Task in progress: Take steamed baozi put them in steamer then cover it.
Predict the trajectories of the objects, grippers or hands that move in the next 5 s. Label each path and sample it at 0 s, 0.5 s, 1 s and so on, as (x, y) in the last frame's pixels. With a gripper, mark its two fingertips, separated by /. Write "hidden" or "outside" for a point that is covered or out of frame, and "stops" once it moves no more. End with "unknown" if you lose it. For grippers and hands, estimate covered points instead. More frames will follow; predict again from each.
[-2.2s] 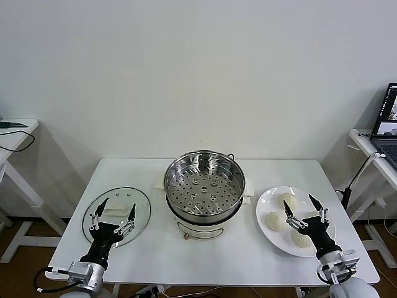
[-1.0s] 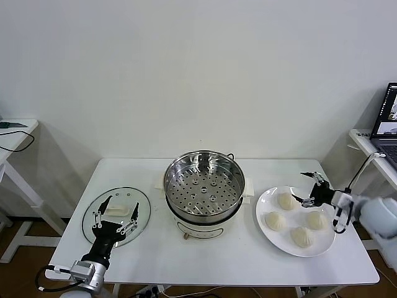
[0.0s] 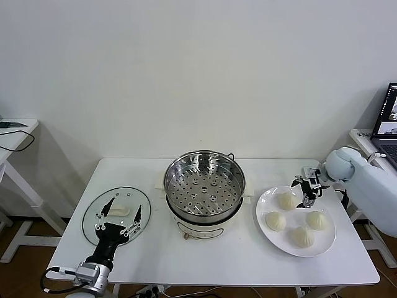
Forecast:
white baozi: (287, 201) (287, 201) (287, 201) (283, 198) (264, 183) (245, 168) (226, 161) (211, 164) (205, 166) (204, 169) (204, 169)
robot's left gripper: (114, 199)/(142, 206) (113, 200)/(141, 208) (112, 200)/(140, 207) (112, 199)/(140, 206) (112, 200)/(140, 208) (108, 201)/(137, 209) (104, 199)/(133, 207) stops
robot's right gripper: (290, 186)/(294, 206) (284, 189)/(289, 209) (285, 192)/(290, 208) (288, 185)/(294, 201) (272, 160)/(286, 176) (230, 156)/(250, 164) (208, 162)/(226, 165) (199, 164)/(216, 167) (196, 167)/(215, 170) (199, 160)/(221, 165) (253, 160)/(272, 177)

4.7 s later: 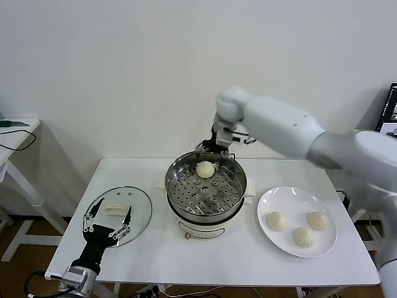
white baozi: (275, 221) (275, 221) (275, 221) (275, 221) (275, 221) (276, 220) (279, 217) (282, 214) (262, 199) (238, 182) (211, 177)
robot's left gripper: (103, 199)/(132, 208) (106, 200)/(135, 209) (110, 200)/(139, 210) (110, 200)/(139, 209) (111, 200)/(140, 209) (111, 200)/(139, 209) (111, 200)/(140, 208) (110, 199)/(139, 208) (111, 199)/(140, 209) (108, 197)/(138, 206) (102, 196)/(132, 205)
robot's right gripper: (215, 152)/(237, 162) (274, 174)/(290, 194) (283, 201)/(292, 224) (279, 207)/(286, 229) (276, 208)/(282, 229) (274, 210)/(280, 229) (274, 210)/(280, 228) (283, 201)/(289, 220) (273, 176)/(279, 197) (231, 166)/(235, 186) (199, 169)/(203, 188)

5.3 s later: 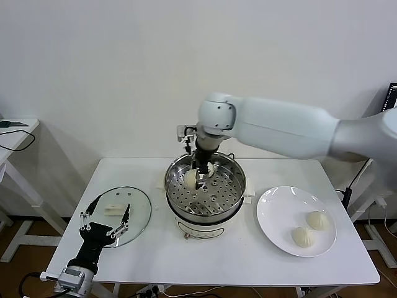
white baozi: (194, 179) (185, 184) stops
white baozi: (303, 237) (303, 237) (303, 237) (303, 237) (303, 237) (303, 237) (303, 237) (303, 236) (301, 231) (297, 207) (293, 184)
robot's right gripper: (190, 172)/(193, 190) (184, 177)/(186, 194) (186, 170)/(188, 191) (237, 162)/(243, 183) (289, 189)/(301, 212) (301, 214)/(314, 236) (300, 221)/(314, 243) (298, 223)/(310, 245) (298, 227)/(309, 244) (299, 212)/(309, 230) (278, 166)/(293, 181)

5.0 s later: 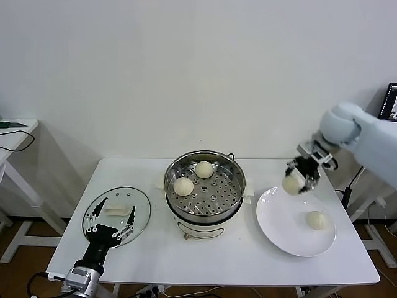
white baozi: (293, 184) (264, 186) (234, 189) (209, 192) (204, 202) stops
robot's right gripper: (278, 166)/(293, 181) (232, 155)/(252, 163) (207, 181)/(228, 182) (198, 197)/(219, 197) (195, 204)/(215, 204) (192, 196)/(217, 198) (238, 174)/(261, 188) (291, 185)/(306, 206) (311, 198)/(321, 219) (315, 205)/(324, 226) (315, 208)/(324, 229)

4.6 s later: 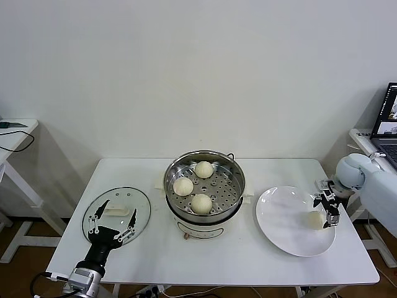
white baozi: (317, 220) (316, 219) (316, 219) (312, 209) (292, 189) (259, 174) (237, 178) (223, 182) (223, 186) stops
robot's left gripper: (108, 201)/(136, 210) (108, 201)/(136, 211) (108, 201)/(137, 210) (109, 200)/(137, 209) (110, 199)/(138, 208) (105, 194)/(134, 203) (102, 193)/(131, 203) (103, 192)/(131, 202) (102, 193)/(131, 202) (102, 193)/(131, 202) (95, 188)/(125, 195)
robot's right gripper: (315, 206)/(324, 227) (315, 208)/(324, 229) (314, 210)/(321, 227) (313, 200)/(320, 217) (286, 175)/(293, 194) (248, 163)/(254, 181) (223, 165)/(229, 182) (221, 175)/(227, 191) (222, 177)/(227, 194) (225, 166)/(230, 186) (238, 146)/(238, 168)

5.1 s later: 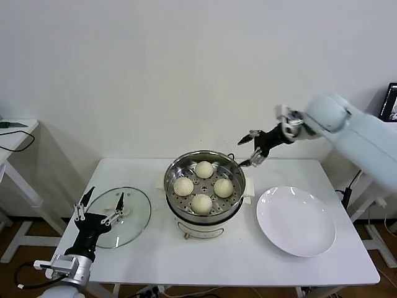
glass lid with white handle: (117, 217) (117, 217) (117, 217) (117, 217) (117, 217) (117, 217) (117, 217) (117, 217) (114, 218) (105, 212) (94, 206)
robot's left gripper: (93, 188)/(124, 193) (88, 182)/(120, 186) (90, 182)/(121, 187) (95, 195)/(119, 207) (110, 210)/(120, 224) (112, 205)/(119, 218) (112, 197)/(118, 210) (113, 193)/(117, 205) (116, 199)/(118, 203) (108, 194)/(109, 196) (93, 184)/(94, 186)
robot's right gripper: (241, 139)/(238, 161) (271, 120)/(253, 137) (297, 171)/(272, 175) (307, 188)/(282, 187) (307, 193)/(282, 190) (306, 195)/(281, 192) (304, 196)/(279, 194) (304, 197)/(279, 195) (303, 198)/(278, 196) (303, 197)/(278, 195) (306, 196)/(280, 194)

